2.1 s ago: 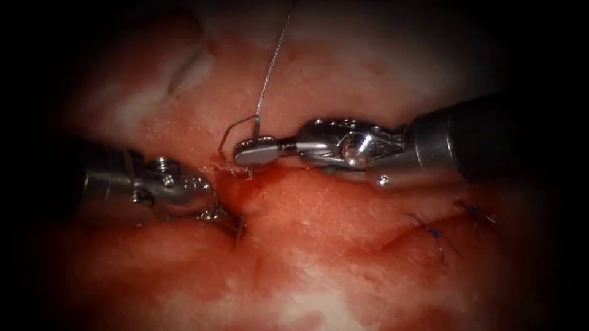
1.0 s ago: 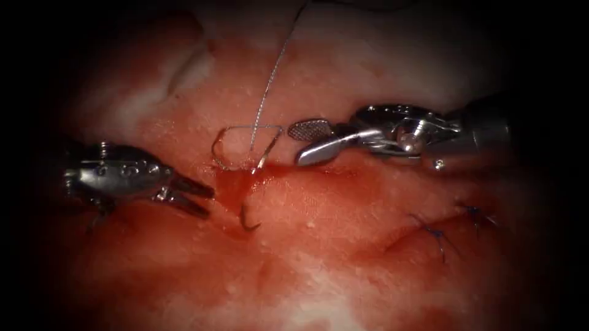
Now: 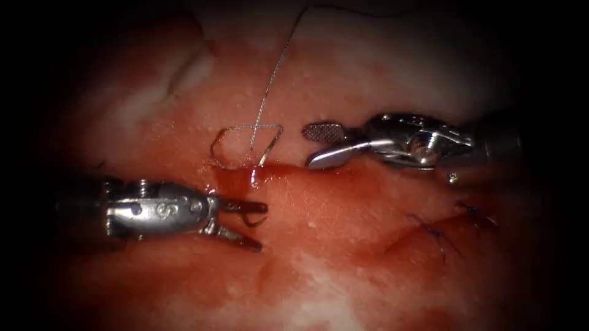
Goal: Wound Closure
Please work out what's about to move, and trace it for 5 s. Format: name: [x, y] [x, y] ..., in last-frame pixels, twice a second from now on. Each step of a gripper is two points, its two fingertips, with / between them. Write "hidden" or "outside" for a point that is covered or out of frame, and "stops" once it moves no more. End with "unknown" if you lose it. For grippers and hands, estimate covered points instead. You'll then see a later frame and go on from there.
curved suture needle: [257, 181] [253, 198] [248, 215] [235, 221] [208, 203] [182, 159] [165, 104] [154, 84] [150, 92] [144, 118] [111, 110]
grey suture thread: [260, 105] [258, 110] [256, 114] [260, 103] [261, 100] [260, 101] [258, 98] [257, 98] [254, 107] [244, 139] [227, 142]
left gripper: [268, 209]/[261, 248] [262, 221]/[258, 247] [255, 236]/[253, 250] [242, 248]/[237, 266] [220, 236]/[214, 257] [198, 189]/[193, 210] [179, 126]/[177, 149] [170, 102]/[168, 126] [167, 110]/[165, 136] [158, 139]/[154, 163] [108, 124]/[103, 148]
right gripper: [303, 131]/[308, 165] [302, 130]/[307, 164] [301, 131]/[305, 165] [284, 164]/[285, 183] [263, 187]/[263, 196] [252, 182]/[252, 198] [244, 170]/[244, 201] [238, 173]/[238, 198] [236, 197]/[236, 207] [240, 250]/[240, 269] [235, 229]/[233, 286]

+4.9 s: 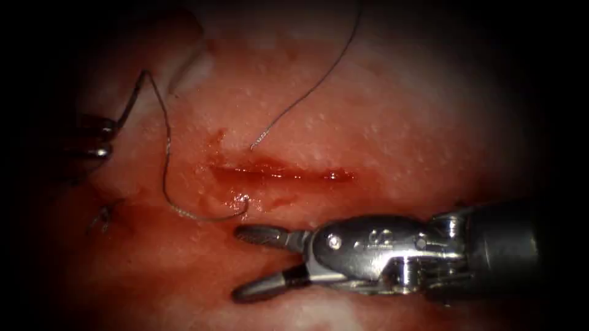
curved suture needle: [114, 112] [97, 100] [86, 93] [99, 111] [81, 105] [83, 109] [83, 108] [82, 104] stops
grey suture thread: [225, 143] [232, 137] [237, 132] [218, 172] [199, 163] [194, 149] [183, 157] [171, 170] [167, 164] [175, 176] [177, 188]
left gripper: [114, 127]/[109, 152] [82, 112]/[78, 133] [67, 103]/[63, 120] [91, 123]/[88, 145] [63, 120]/[59, 140] [70, 121]/[66, 140] [69, 119]/[65, 138] stops
right gripper: [236, 233]/[234, 295] [232, 214]/[231, 248] [239, 207]/[239, 218] [221, 306]/[223, 310] [261, 232]/[261, 282] [239, 211]/[240, 231] [248, 223]/[251, 253] [270, 236]/[274, 292] [243, 229]/[246, 261] [233, 268]/[234, 277] [247, 266]/[248, 289]

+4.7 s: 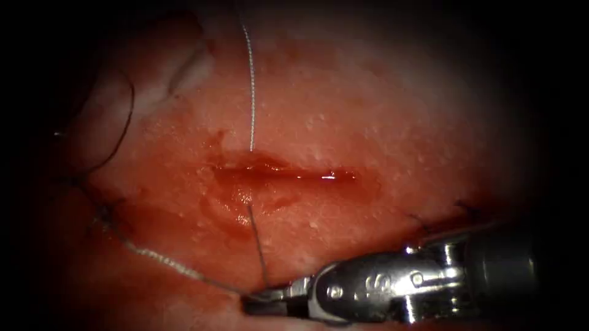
curved suture needle: [81, 101] [82, 104] [83, 106] [84, 110] [83, 143] [83, 157] [83, 163] [85, 166] stops
grey suture thread: [180, 188] [175, 187] [170, 186] [174, 170] [182, 191] [189, 198] [195, 198] [173, 201] [191, 199] [198, 199] [199, 201]
left gripper: [64, 116]/[61, 134] [66, 118]/[62, 137] [68, 121]/[64, 139] [70, 123]/[67, 141] [72, 161]/[66, 178] [72, 175]/[66, 193] [72, 181]/[66, 200] [75, 184]/[70, 204] [75, 185]/[71, 205] stops
right gripper: [242, 300]/[243, 309] [250, 244]/[252, 275] [258, 189]/[261, 242] [262, 215]/[264, 235] [268, 310]/[269, 312] [259, 285]/[262, 297] [247, 226]/[251, 254] [248, 238]/[249, 248] [266, 297]/[268, 307] [270, 293]/[272, 314] [263, 249]/[268, 286]

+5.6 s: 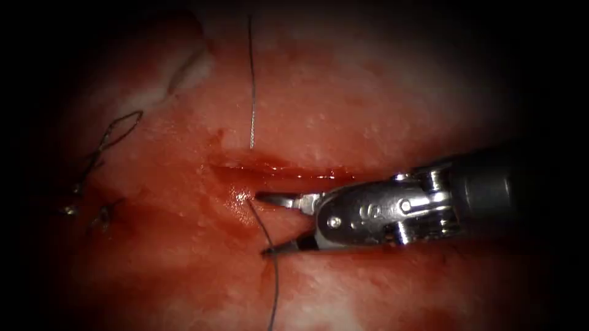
curved suture needle: [89, 171] [91, 171] [92, 171] [99, 169] [132, 160] [140, 181] stops
grey suture thread: [201, 204] [200, 205] [199, 206] [198, 205] [198, 198] [198, 188] [198, 188] [197, 188] [195, 187] [188, 180] [184, 173]
left gripper: [79, 191]/[75, 211] [81, 192]/[76, 212] [82, 193]/[78, 213] [94, 195]/[89, 215] [144, 203]/[140, 221] [96, 133]/[85, 214] [52, 188]/[47, 230] [100, 249]/[98, 259] [173, 287]/[173, 295] [162, 282]/[161, 293] [160, 266]/[159, 278]
right gripper: [256, 196]/[262, 254] [254, 225]/[259, 274] [251, 254]/[256, 294] [258, 273]/[262, 310] [301, 248]/[309, 309] [306, 246]/[314, 308] [306, 246]/[312, 307] [302, 247]/[308, 308] [299, 249]/[305, 310] [297, 248]/[304, 309] [300, 238]/[306, 301]

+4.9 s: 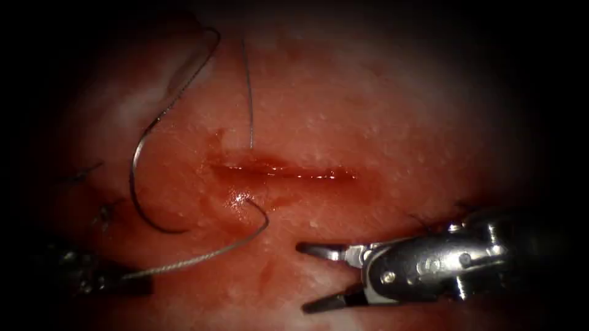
grey suture thread: [182, 175] [193, 165] [197, 169] [195, 171] [194, 172] [200, 170] [206, 168] [209, 163] [214, 151] [216, 136] [231, 126]
left gripper: [153, 279]/[152, 291] [190, 214]/[190, 226] [227, 221]/[226, 232] [228, 224]/[227, 236] [205, 174]/[216, 255] [155, 174]/[164, 270] [128, 207]/[131, 270] [133, 238]/[132, 251] [118, 201]/[117, 214] [108, 159]/[107, 172] [142, 136]/[142, 150]
right gripper: [296, 247]/[304, 309] [314, 199]/[315, 271] [271, 168]/[271, 245] [251, 203]/[251, 225] [260, 208]/[262, 219] [296, 191]/[297, 202] [317, 181]/[318, 192] [324, 170]/[325, 195] [320, 154]/[320, 232] [354, 154]/[351, 235] [353, 111]/[352, 133]

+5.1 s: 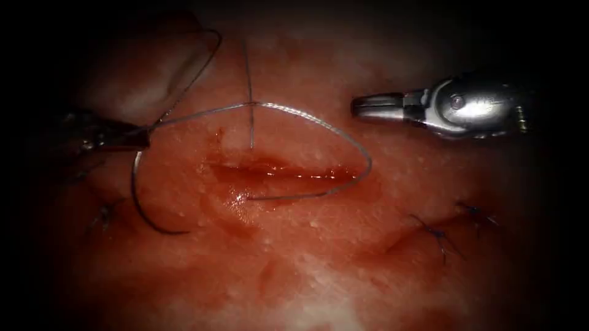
curved suture needle: [142, 185] [143, 187] [146, 189] [147, 190] [146, 190] [146, 190] [147, 191] stops
grey suture thread: [234, 124] [238, 134] [242, 139] [241, 140] [228, 140] [223, 135] [230, 134] [236, 132] [237, 128] [234, 124] [231, 118]
left gripper: [149, 131]/[149, 145] [195, 136]/[195, 148] [231, 154]/[230, 164] [239, 185]/[239, 195] [212, 164]/[211, 177] [218, 118]/[217, 132] [241, 117]/[240, 130] [246, 133]/[246, 145] [248, 143]/[247, 154] [250, 144]/[248, 156] [250, 137]/[248, 149]
right gripper: [352, 102]/[352, 113] [274, 126]/[274, 137] [227, 118]/[222, 149] [227, 88]/[213, 150] [220, 110]/[210, 171] [206, 144]/[204, 197] [207, 148]/[207, 195] [231, 122]/[226, 164] [249, 96]/[234, 134] [255, 76]/[231, 112] [258, 58]/[224, 93]

